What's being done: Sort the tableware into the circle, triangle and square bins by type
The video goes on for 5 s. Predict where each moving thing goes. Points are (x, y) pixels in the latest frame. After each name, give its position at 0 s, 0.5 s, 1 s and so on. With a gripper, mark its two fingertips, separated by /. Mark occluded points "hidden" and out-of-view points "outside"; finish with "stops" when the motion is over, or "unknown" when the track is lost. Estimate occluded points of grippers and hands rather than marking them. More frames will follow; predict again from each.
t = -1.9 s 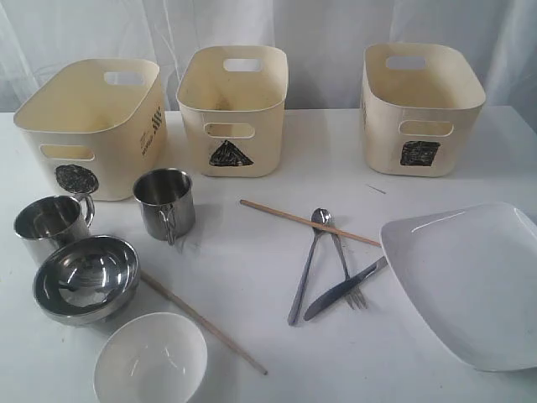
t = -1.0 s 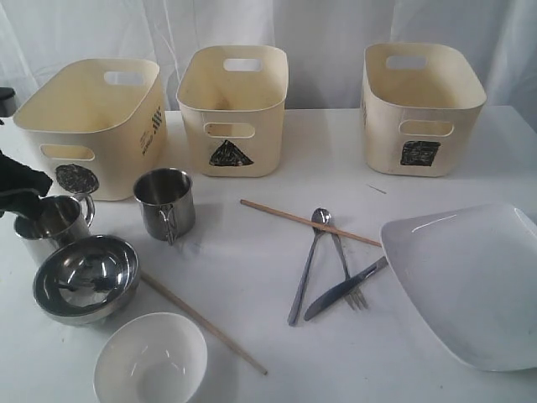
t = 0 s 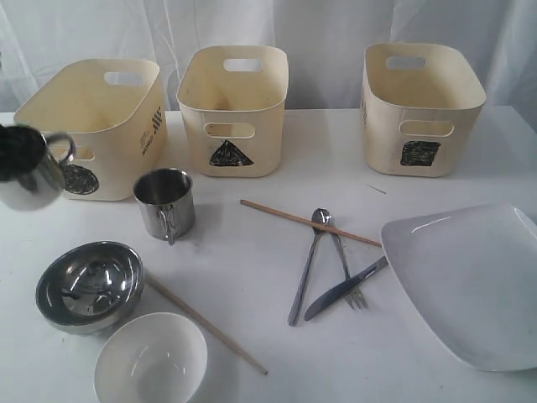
steel mug: (32, 168) (50, 71) (87, 109) (85, 134) stops
steel bowl: (90, 287) (90, 287) (90, 287) (90, 287) (90, 287) (90, 287) (90, 287) (90, 287) (83, 251) (55, 55) (76, 85)
robot's left gripper: (3, 92)/(14, 94) outside (81, 55)/(94, 55) (51, 19)/(77, 21) outside/(17, 26) outside/(28, 162) (8, 201)/(54, 195) (26, 232)/(70, 227) (48, 203)/(60, 202) outside (56, 48)/(65, 47)

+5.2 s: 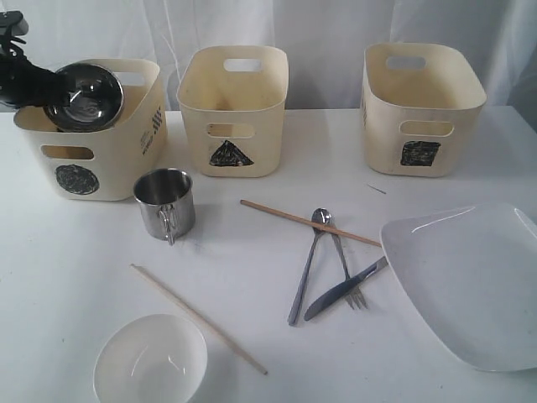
steel mug: (164, 205) (164, 205) (164, 205) (164, 205) (164, 205) (163, 207) (146, 187) (91, 68) (66, 53) (70, 89) (71, 97)
robot's left gripper: (51, 50)/(73, 47) outside (138, 84)/(169, 86) (134, 106)/(168, 112) (143, 122)/(175, 128) (152, 137)/(183, 142) (161, 142)/(167, 143) outside outside (40, 6)/(75, 10) outside

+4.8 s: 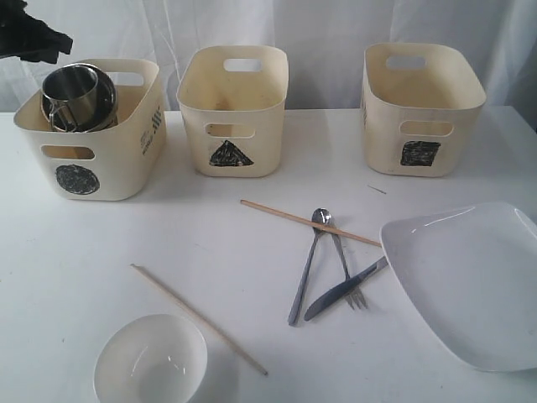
robot's left gripper: outside (53, 36)/(83, 39) (83, 192)/(117, 202) (116, 248)/(153, 263) (111, 249)/(149, 264) (114, 265)/(151, 281) (118, 270)/(153, 287) (120, 278)/(154, 297) (110, 280)/(145, 300) (144, 267)/(183, 285) (156, 282)/(189, 295)

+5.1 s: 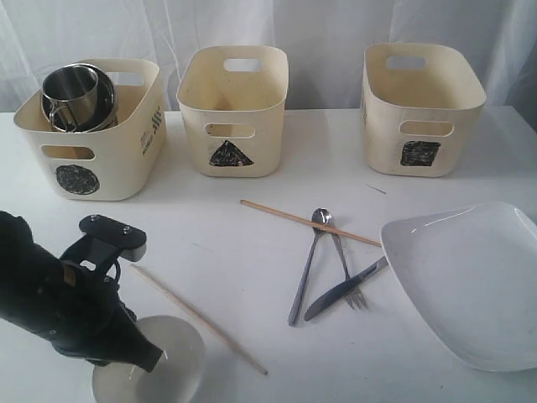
white bowl: (149, 364) (120, 201) (101, 103) (91, 49) (98, 64) (104, 79) (107, 87) stops
robot's left gripper: (162, 285)/(183, 293) (110, 117)/(118, 120) outside outside outside/(95, 1) (76, 4)/(105, 8) outside outside outside outside outside

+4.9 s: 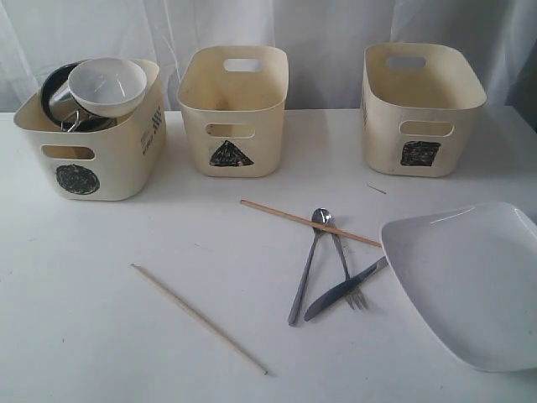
wooden chopstick: (200, 319) (200, 319) (200, 319) (200, 319) (200, 319) (200, 319) (200, 319) (200, 319) (200, 319) (199, 315) (197, 295)
robot's right gripper: outside outside outside outside (535, 318)/(535, 318) outside outside (312, 249)/(340, 221) (190, 326)/(214, 289) (162, 323)/(185, 291) (172, 310)/(176, 306)

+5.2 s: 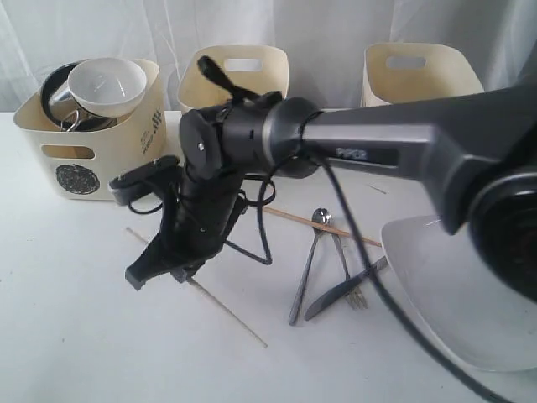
wooden chopstick: (196, 287) (216, 107) (265, 68) (249, 75) (237, 124) (235, 136) stops
wooden chopstick: (311, 223) (311, 223) (311, 223) (311, 223) (311, 223) (311, 223) (311, 223) (298, 224) (281, 224) (271, 155) (266, 62)
robot's right gripper: (177, 278)/(182, 275) (212, 93)/(217, 94) (275, 21)/(278, 25) (257, 31)/(262, 36) (242, 59)/(261, 66) (319, 190)/(340, 179) (292, 218)/(306, 199) (289, 230)/(302, 212) (277, 234)/(280, 231) (257, 115)/(262, 116) (266, 14)/(269, 16)

